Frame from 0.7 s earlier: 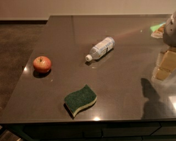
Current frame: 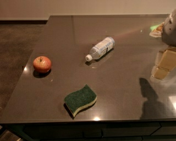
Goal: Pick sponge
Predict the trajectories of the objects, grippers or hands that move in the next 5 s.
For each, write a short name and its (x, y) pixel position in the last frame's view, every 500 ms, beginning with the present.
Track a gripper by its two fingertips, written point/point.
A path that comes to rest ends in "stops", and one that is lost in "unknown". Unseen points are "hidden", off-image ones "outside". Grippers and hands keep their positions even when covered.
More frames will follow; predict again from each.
green and yellow sponge: (81, 100) (81, 100) (81, 100) (81, 100) (81, 100) (81, 100) (81, 100) (81, 100) (82, 98) (84, 89) (87, 69)
robot gripper: (150, 34)/(153, 80) (130, 36)/(137, 81) (110, 42)/(122, 86) (92, 51)/(111, 93) (80, 61)/(106, 102) (76, 68)/(105, 107) (75, 76)/(100, 108) (77, 84)/(94, 107) (79, 86)/(93, 104) (83, 78)/(95, 94) (87, 59)/(101, 75)

